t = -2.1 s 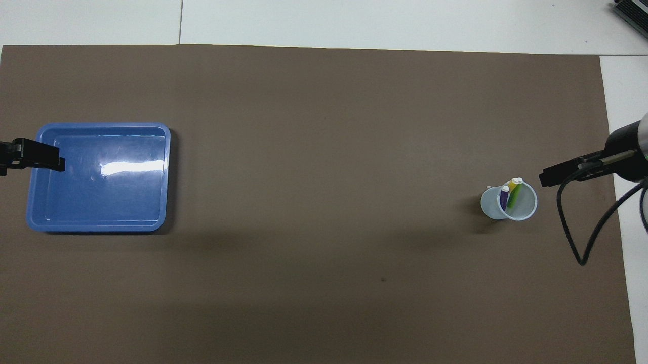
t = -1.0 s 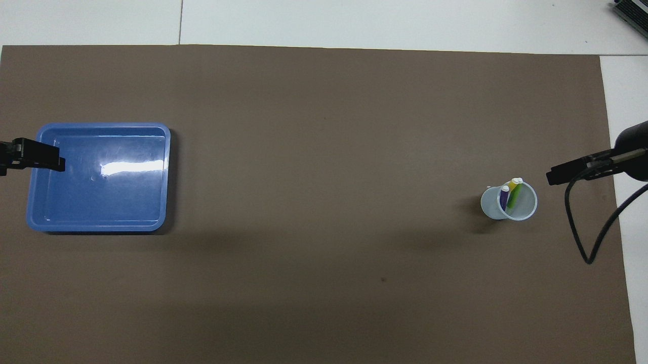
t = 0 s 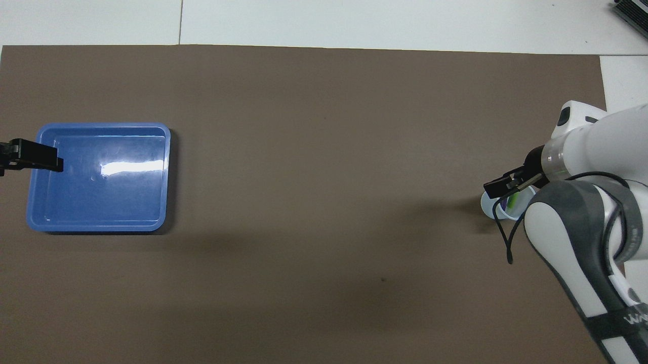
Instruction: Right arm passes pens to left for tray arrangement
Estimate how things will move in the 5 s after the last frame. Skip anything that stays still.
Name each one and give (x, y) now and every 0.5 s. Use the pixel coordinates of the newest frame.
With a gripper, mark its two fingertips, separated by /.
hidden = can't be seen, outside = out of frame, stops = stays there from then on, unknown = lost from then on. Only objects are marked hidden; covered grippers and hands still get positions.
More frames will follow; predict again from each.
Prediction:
purple pen: (503, 199) (503, 199) hidden hidden hidden (503, 199) (505, 196) (508, 191) (450, 197) (373, 204) (339, 200)
robot's left gripper: (57, 165)/(1, 169) (56, 165)/outside (56, 169)/outside (70, 190)/(17, 196) (123, 205)/(83, 225) (180, 192)/(157, 227) (206, 179)/(200, 223) (229, 191)/(224, 235) (238, 197)/(234, 243) (242, 197)/(240, 245) (266, 196)/(272, 246)
robot's right gripper: (525, 168)/(489, 187) (509, 182)/(479, 197) (505, 187)/(479, 200) (505, 189)/(485, 200) (509, 189)/(492, 201) (503, 192)/(497, 197) (520, 185)/(514, 190) (522, 167)/(516, 173) (466, 175)/(459, 179) (396, 187)/(389, 184) (349, 181)/(344, 175)

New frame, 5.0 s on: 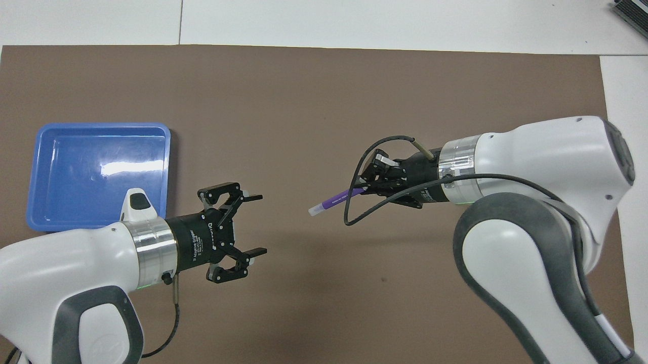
purple pen: (337, 200) (316, 177) (288, 177) (289, 178) (290, 181) (290, 181) (290, 182) (291, 183) (293, 185) (290, 193) (231, 205)
robot's left gripper: (267, 196)/(274, 246) (271, 184)/(285, 231) (285, 182)/(299, 229) (290, 181)/(303, 228) (275, 168)/(291, 215) (284, 154)/(299, 200) (289, 159)/(301, 194) (298, 172)/(301, 182) (301, 175)/(304, 184) (302, 181)/(303, 191) (263, 192)/(261, 200)
robot's right gripper: (347, 180)/(342, 173) (340, 173)/(336, 165) (306, 180)/(303, 171) (312, 182)/(309, 174) (312, 185)/(310, 177) (313, 185)/(310, 177) (313, 185)/(310, 177) (314, 185)/(311, 177) (316, 188)/(311, 174) (333, 206)/(316, 168) (427, 210)/(392, 204)

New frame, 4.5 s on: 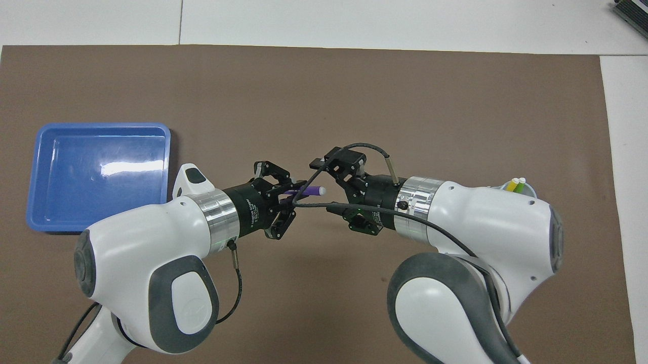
purple pen: (295, 192) (236, 204) (178, 215) (142, 213) (111, 210) (119, 194) (130, 187) (132, 185) (129, 186) (117, 186) (108, 185)
robot's left gripper: (303, 181)/(305, 190) (269, 190)/(267, 199) (189, 207)/(183, 213) (136, 215)/(128, 217) (115, 209)/(107, 210) (127, 196)/(120, 197) (139, 189)/(132, 189) (138, 187)/(130, 187) (146, 186)/(122, 186) (141, 174)/(105, 178) (146, 157)/(112, 173)
robot's right gripper: (329, 205)/(314, 166) (418, 211)/(384, 201) (485, 203)/(450, 220) (518, 182)/(493, 212) (515, 180)/(491, 210) (516, 173)/(492, 203) (514, 175)/(491, 205) (515, 177)/(492, 206) (511, 184)/(486, 210) (506, 190)/(479, 212) (499, 195)/(482, 208)

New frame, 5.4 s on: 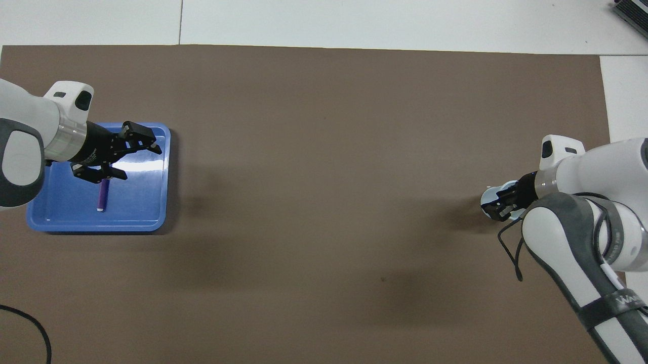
green pen: hidden (505, 202) (505, 202) hidden hidden hidden hidden hidden (508, 203) (520, 205) (539, 201)
robot's left gripper: (158, 149)/(126, 174) (175, 136)/(155, 175) (182, 124)/(175, 172) (187, 129)/(190, 180) (184, 127)/(189, 178) stops
robot's right gripper: (500, 196)/(486, 208) (513, 201)/(499, 214) (513, 194)/(499, 207) (509, 192)/(495, 205) (506, 194)/(495, 204) (504, 197)/(496, 204) (506, 195)/(495, 205) (504, 195)/(497, 201) (505, 195)/(500, 201) (523, 193)/(519, 199) (547, 185)/(541, 192)

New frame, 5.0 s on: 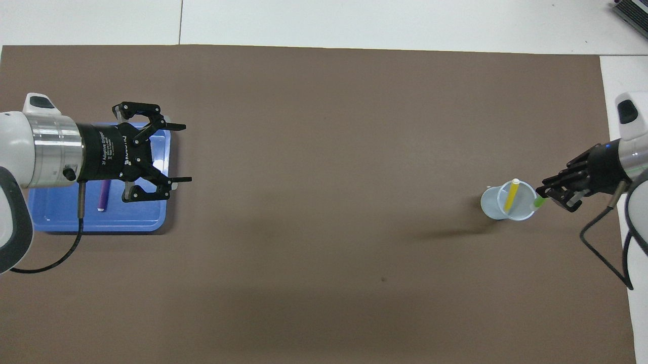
green pen: (540, 201) (481, 212) (433, 212) (388, 190) (347, 176) (329, 181) (328, 181) (316, 189) (312, 191) stops
robot's left gripper: (181, 128)/(187, 176) (181, 128)/(187, 176) (185, 132)/(195, 179) (220, 153)/(227, 201) (266, 166)/(276, 213) (296, 178)/(308, 225) (297, 171)/(312, 217) (305, 171)/(320, 216) (305, 165)/(320, 208) (310, 170)/(321, 202) (315, 186)/(319, 199)
robot's right gripper: (547, 185)/(542, 192) (496, 192)/(489, 194) (454, 194)/(449, 191) (413, 178)/(409, 173) (377, 170)/(375, 164) (357, 177)/(355, 170) (357, 177)/(355, 170) (346, 184)/(343, 178) (338, 189)/(336, 183) stops

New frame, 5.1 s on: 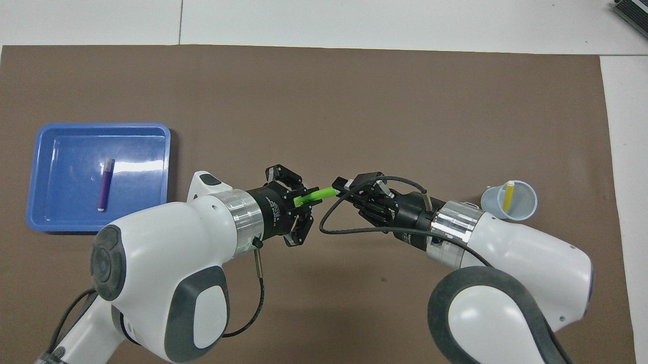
green pen: (311, 197) (310, 198) (314, 202) (312, 207) (256, 216) (173, 227) (125, 226) (62, 227) (49, 218) (55, 207) (63, 200)
robot's left gripper: (315, 189)/(318, 197) (314, 190)/(317, 199) (316, 194)/(319, 203) (317, 198)/(319, 207) (263, 208)/(261, 216) (183, 219)/(177, 225) (119, 227)/(111, 231) (68, 233)/(59, 235) (55, 223)/(47, 224) (65, 210)/(57, 211) (74, 201)/(67, 202)
robot's right gripper: (338, 190)/(335, 184) (337, 191)/(334, 185) (339, 192)/(335, 181) (356, 205)/(338, 178) (435, 216)/(401, 214) (505, 195)/(476, 222) (509, 174)/(487, 198) (524, 169)/(504, 187) (520, 182)/(501, 195) (519, 184)/(502, 194) (514, 184)/(500, 191)

